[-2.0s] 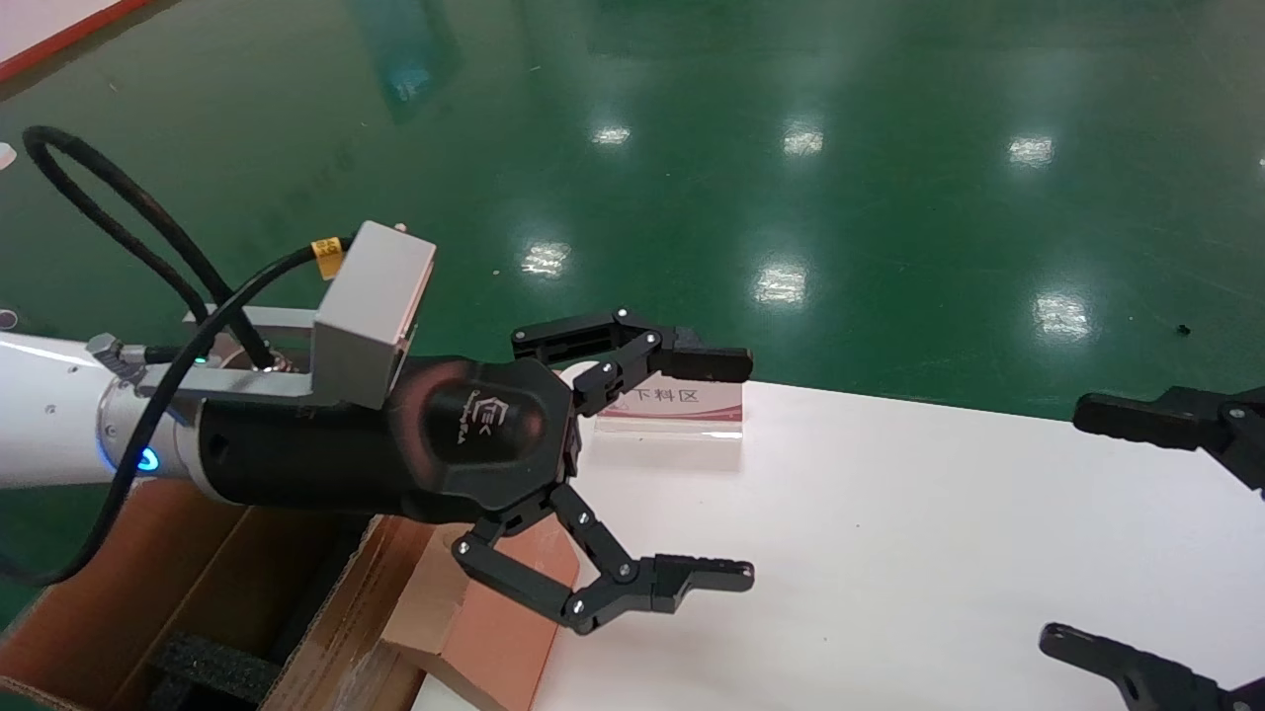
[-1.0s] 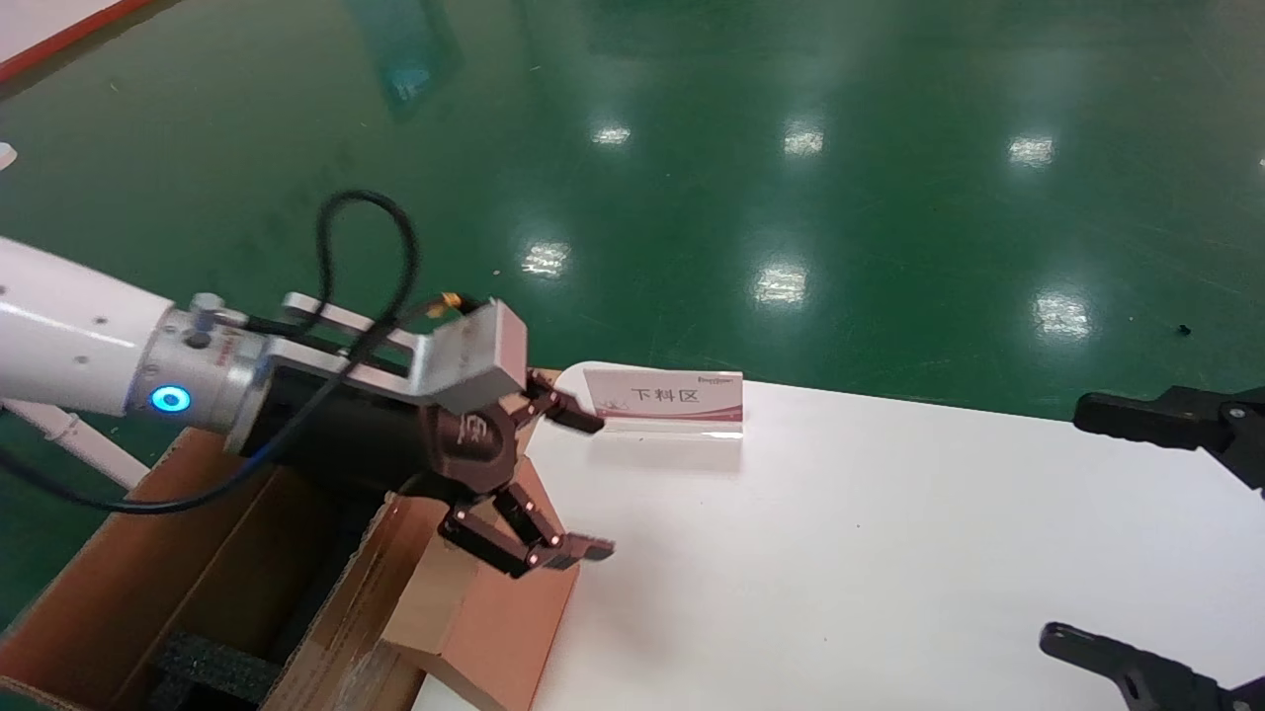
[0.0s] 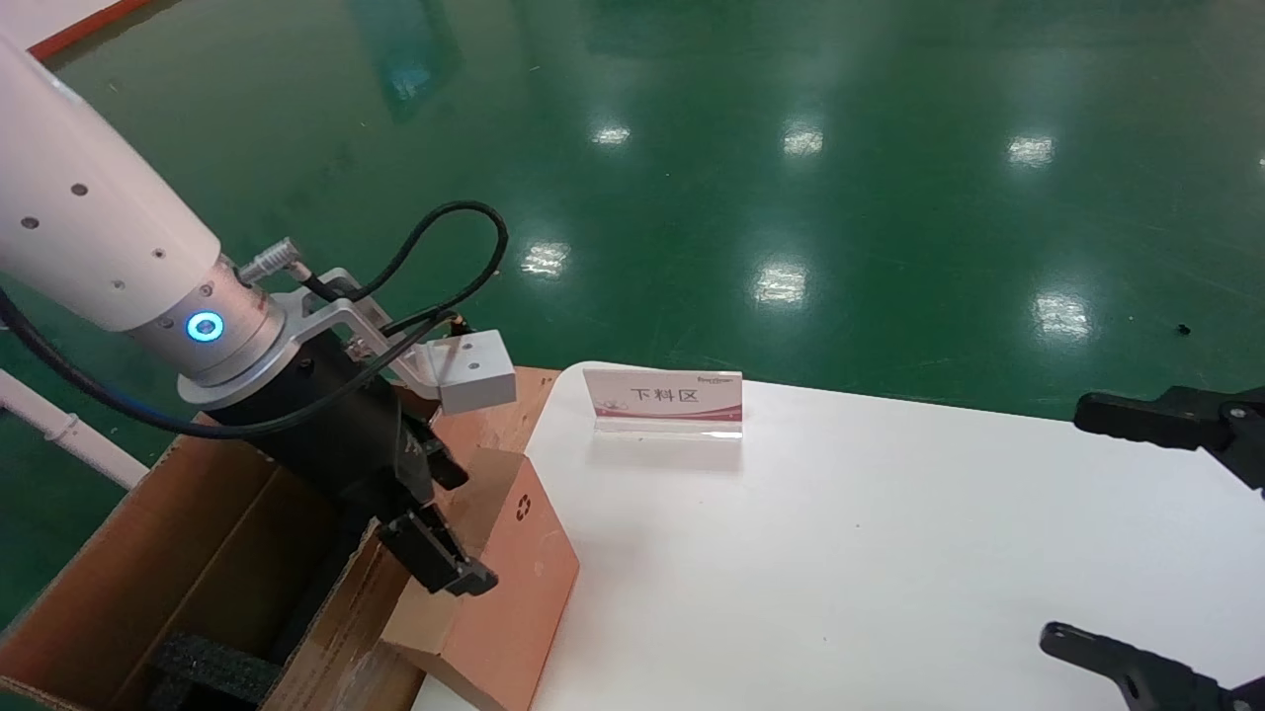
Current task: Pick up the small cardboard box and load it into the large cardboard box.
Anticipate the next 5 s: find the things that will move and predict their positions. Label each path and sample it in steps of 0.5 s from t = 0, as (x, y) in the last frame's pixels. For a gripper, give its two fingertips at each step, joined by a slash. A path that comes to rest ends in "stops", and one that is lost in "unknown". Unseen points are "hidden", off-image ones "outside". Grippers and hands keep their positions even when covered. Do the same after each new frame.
small cardboard box: (484, 581) (484, 581) (484, 581) (484, 581) (484, 581) (486, 579) (488, 577) (490, 577) (492, 577) (496, 569) (492, 485)
robot's left gripper: (504, 577)/(495, 489) (440, 627)/(424, 537) (429, 654)/(410, 564) (435, 669)/(418, 577) (426, 667)/(412, 573) (477, 621)/(457, 540) (529, 569)/(507, 497) (539, 576)/(516, 505) (542, 576)/(521, 512) (542, 566)/(528, 526) (549, 483)/(541, 464)
robot's right gripper: (1055, 648)/(1077, 409) (1055, 648)/(1077, 409) (1055, 648)/(1077, 409) (1055, 648)/(1077, 409) (1055, 647)/(1077, 409) (1055, 647)/(1077, 408) (1056, 646)/(1078, 408) (1056, 646)/(1078, 408) (1051, 638)/(1073, 411) (1027, 596)/(1046, 433) (1011, 538)/(1020, 472)

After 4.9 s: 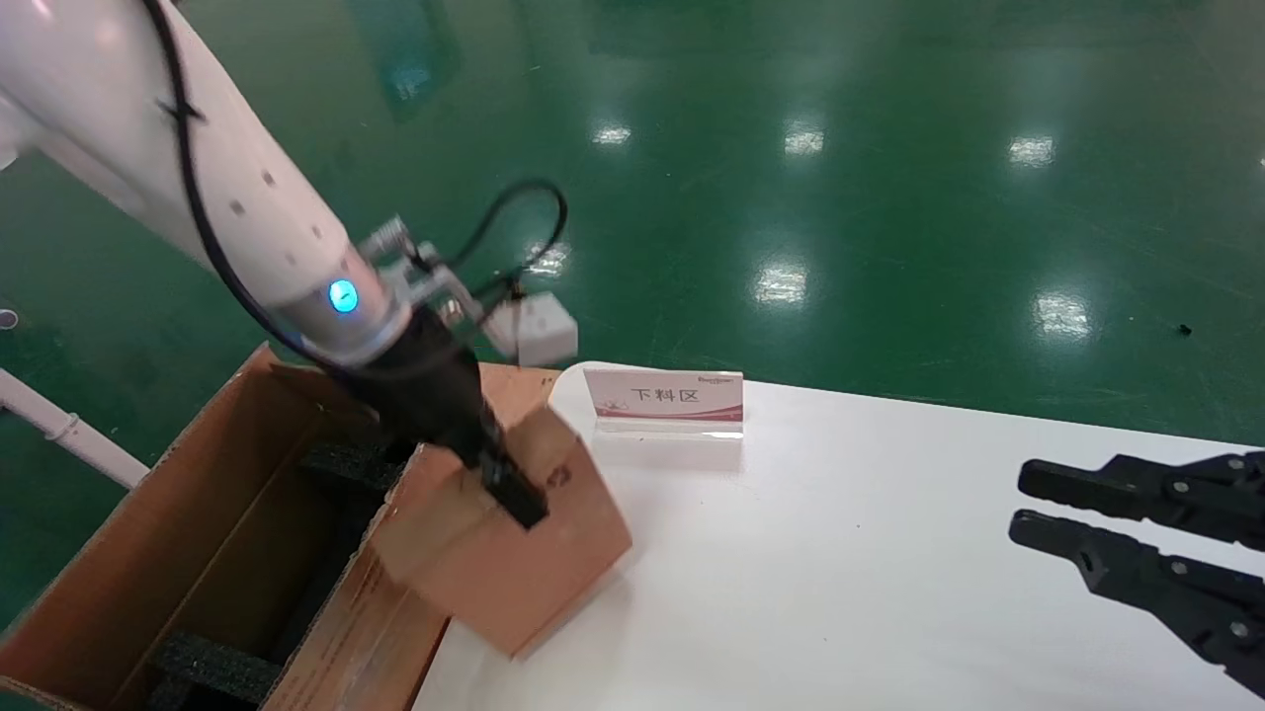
small cardboard box: (504, 531) (445, 298) (236, 378) (190, 513) (206, 514) (205, 516) (192, 509) (190, 512) (185, 529) (190, 541) (252, 567)
large open cardboard box: (253, 565) (253, 565) (253, 565) (253, 565) (253, 565) (252, 565) (250, 565) (233, 563) (223, 566) (250, 567) (252, 565)
robot's left gripper: (547, 514)/(539, 492) (503, 326)/(493, 309) (330, 331)/(318, 315) (265, 444)/(253, 432) (269, 464)/(257, 453) (255, 474)/(243, 464) (233, 470)/(222, 460) (229, 469)/(218, 459) (221, 492)/(209, 483) (218, 501)/(205, 491) (220, 506)/(198, 487)
robot's right gripper: (1013, 548)/(1024, 464) (1011, 513)/(1013, 493) (1011, 509)/(1012, 497) (1011, 509)/(1012, 497) (1011, 511)/(1013, 496) (1011, 537)/(1020, 473) (1027, 594)/(1045, 433) (1050, 637)/(1072, 412) (1056, 646)/(1078, 408) stops

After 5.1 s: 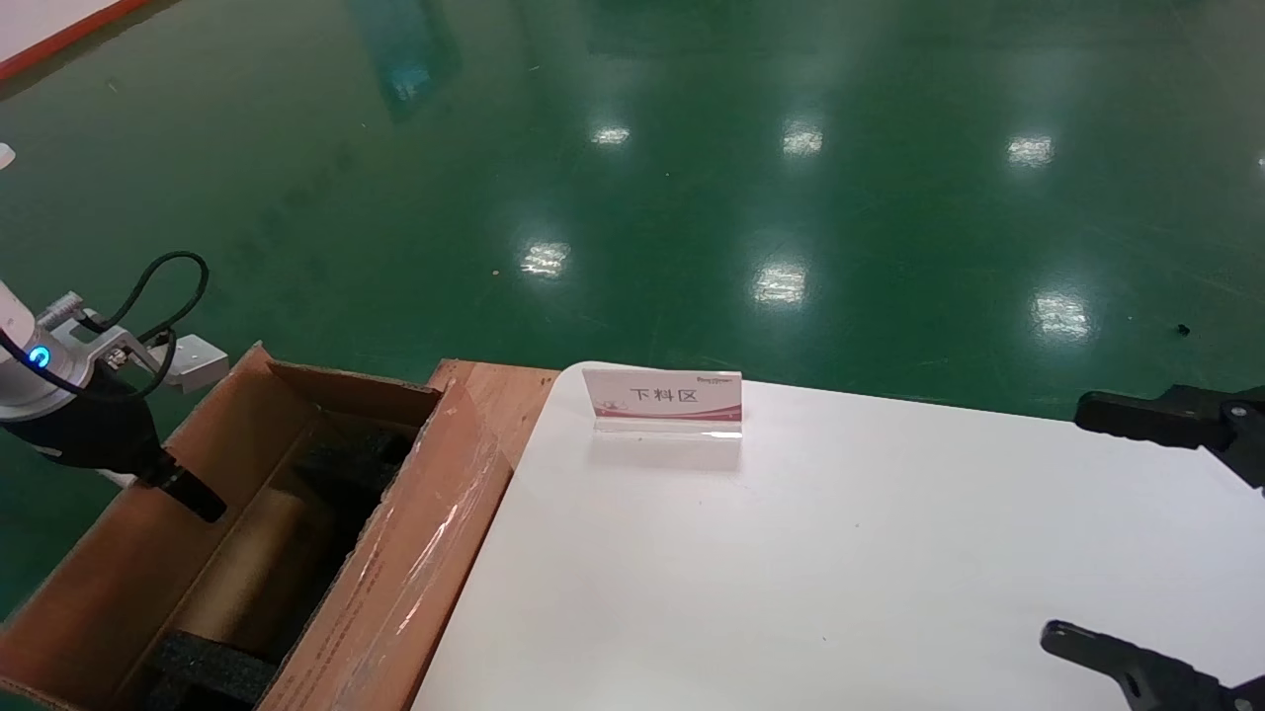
small cardboard box: (267, 573) (294, 581) stops
robot's left gripper: (226, 504)/(201, 482) (348, 424)/(320, 381) (484, 401)/(460, 342) (621, 458)/(606, 383) (720, 509)/(712, 408) (761, 551)/(760, 407) (738, 579)/(743, 397) stops

